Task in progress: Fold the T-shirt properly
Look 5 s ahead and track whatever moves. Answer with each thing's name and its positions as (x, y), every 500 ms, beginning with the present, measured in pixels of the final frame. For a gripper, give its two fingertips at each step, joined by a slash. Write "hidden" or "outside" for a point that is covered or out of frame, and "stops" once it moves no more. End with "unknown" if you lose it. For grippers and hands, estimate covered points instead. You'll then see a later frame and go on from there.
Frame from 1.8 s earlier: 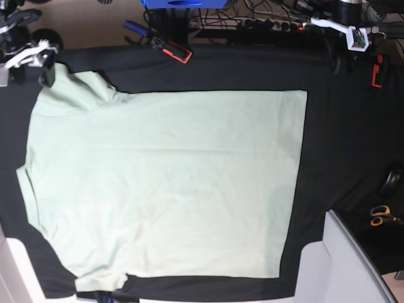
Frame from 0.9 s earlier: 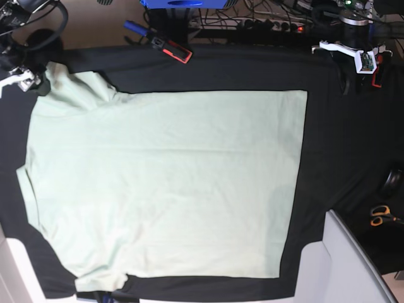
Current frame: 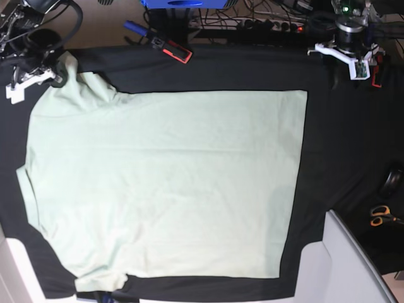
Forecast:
pale green T-shirt: (160, 181) (160, 181) (160, 181) (160, 181) (160, 180) (160, 179) (165, 174) (169, 173) (169, 180) (167, 191) (167, 196)
robot's left gripper: (352, 82)/(333, 82) (325, 93)/(306, 97) (319, 81)/(302, 87) (310, 93)/(292, 99) (296, 100)/(281, 104) (289, 97)/(289, 98) (296, 96)/(295, 96) (312, 97)/(311, 97) (313, 115)/(312, 115) (304, 127)/(303, 128) (306, 144)/(305, 145)
robot's right gripper: (64, 83)/(64, 82) (64, 83)/(63, 82) (63, 83)/(63, 82) (64, 80)/(63, 80) (64, 80)/(63, 80) (64, 76)/(63, 76) (58, 75)/(58, 74) (49, 87)/(48, 87) (52, 119)/(52, 119) (45, 137)/(45, 137) (47, 153)/(47, 153)

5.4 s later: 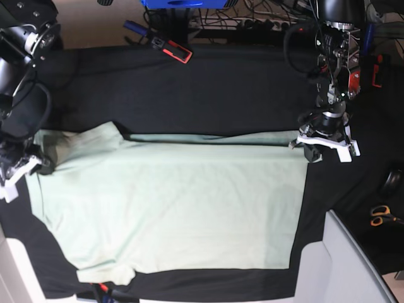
robot's left gripper: (308, 155)/(307, 156) (309, 162)/(308, 163) (301, 173)/(300, 174) (303, 177)/(302, 178) (319, 189)/(302, 199) (303, 138)/(303, 138) (320, 120)/(309, 126) (321, 119)/(310, 125) (321, 119)/(310, 125) (323, 119)/(305, 130) (316, 129)/(300, 144)
robot's right gripper: (53, 168)/(52, 168) (62, 180)/(61, 180) (62, 189)/(62, 189) (62, 195)/(62, 194) (66, 212)/(50, 203) (54, 159)/(52, 157) (41, 156)/(39, 134) (37, 177)/(37, 155) (49, 177)/(47, 162) (49, 169)/(49, 168) (49, 168)/(49, 167)

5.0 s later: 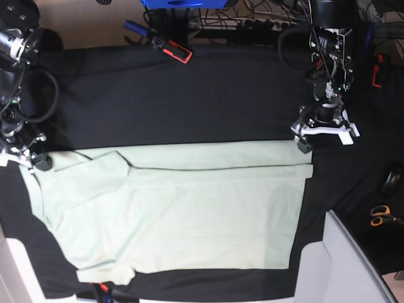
pale green T-shirt: (169, 206) (169, 206) (169, 206) (172, 201) (176, 195) (175, 183) (170, 170) (168, 160) (169, 149) (173, 139) (175, 133)
robot's left gripper: (316, 129)/(300, 144) (311, 143)/(296, 158) (289, 152)/(282, 158) (293, 150)/(293, 151) (296, 132)/(296, 133) (291, 114)/(291, 114) (299, 118)/(298, 118) (298, 103)/(297, 104) (300, 88)/(300, 89) (301, 71)/(300, 71) (309, 68)/(308, 68)
robot's right gripper: (49, 168)/(49, 167) (49, 168)/(49, 167) (49, 168)/(49, 167) (50, 168)/(50, 167) (51, 156)/(50, 155) (48, 130)/(48, 129) (40, 131)/(40, 130) (35, 114)/(35, 113) (39, 96)/(39, 95) (40, 91)/(39, 90) (41, 89)/(41, 88)

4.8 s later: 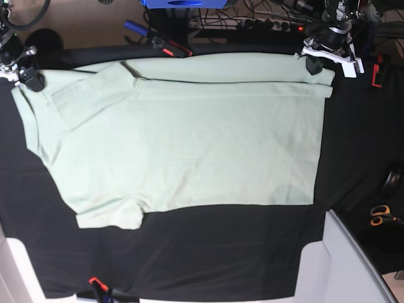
robot's left gripper: (310, 68)/(309, 68) (313, 66)/(306, 69) (369, 67)/(360, 74) (354, 131)/(344, 136) (344, 137)/(332, 141) (344, 137)/(332, 141) (343, 142)/(331, 146) (340, 160)/(321, 169) (341, 183)/(320, 196) (323, 176)/(301, 186) (306, 182)/(288, 189)
robot's right gripper: (41, 89)/(41, 88) (48, 89)/(48, 84) (22, 104)/(22, 84) (37, 175)/(22, 159) (64, 190)/(44, 176) (83, 195)/(60, 182) (88, 197)/(64, 185) (83, 185)/(82, 185) stops

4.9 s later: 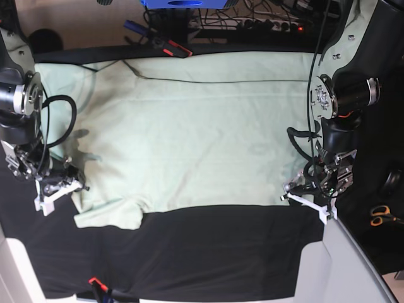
pale green T-shirt: (175, 133) (175, 133) (174, 131) (172, 126) (170, 121) stops
robot's left gripper: (310, 180)/(288, 190) (297, 183)/(296, 183) (304, 182)/(303, 182) (308, 159)/(307, 159) (311, 139)/(310, 139) (323, 135)/(306, 138) (358, 134)/(343, 140) (363, 132)/(348, 137) (355, 141)/(336, 149) (333, 139)/(315, 149) (317, 141)/(298, 149)
robot's right gripper: (83, 185)/(82, 184) (83, 185)/(82, 184) (78, 195)/(78, 195) (62, 184)/(61, 184) (66, 162)/(65, 162) (67, 177)/(48, 169) (81, 187)/(63, 177) (89, 187)/(72, 177) (91, 178)/(90, 178) (94, 178)/(94, 178) (97, 178)/(97, 178)

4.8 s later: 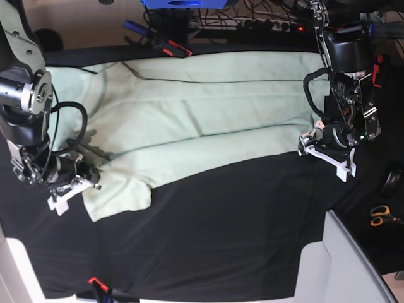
pale green T-shirt: (169, 120) (171, 122) (173, 125) (175, 127) (175, 131) (175, 130) (173, 125) (171, 115) (170, 109) stops
robot's left gripper: (319, 141)/(300, 149) (310, 141)/(305, 143) (313, 158)/(311, 159) (320, 181)/(319, 182) (323, 187)/(322, 188) (324, 186)/(322, 186) (323, 177)/(321, 177) (317, 140)/(316, 140) (307, 131)/(306, 131) (312, 122)/(310, 122) (329, 118)/(311, 117)
robot's right gripper: (98, 178)/(98, 178) (97, 177)/(96, 177) (93, 181)/(93, 181) (88, 193)/(88, 193) (87, 216)/(87, 216) (82, 216)/(81, 216) (73, 196)/(73, 196) (72, 164)/(71, 164) (69, 143)/(69, 143) (71, 136)/(70, 136) (80, 138)/(62, 139)

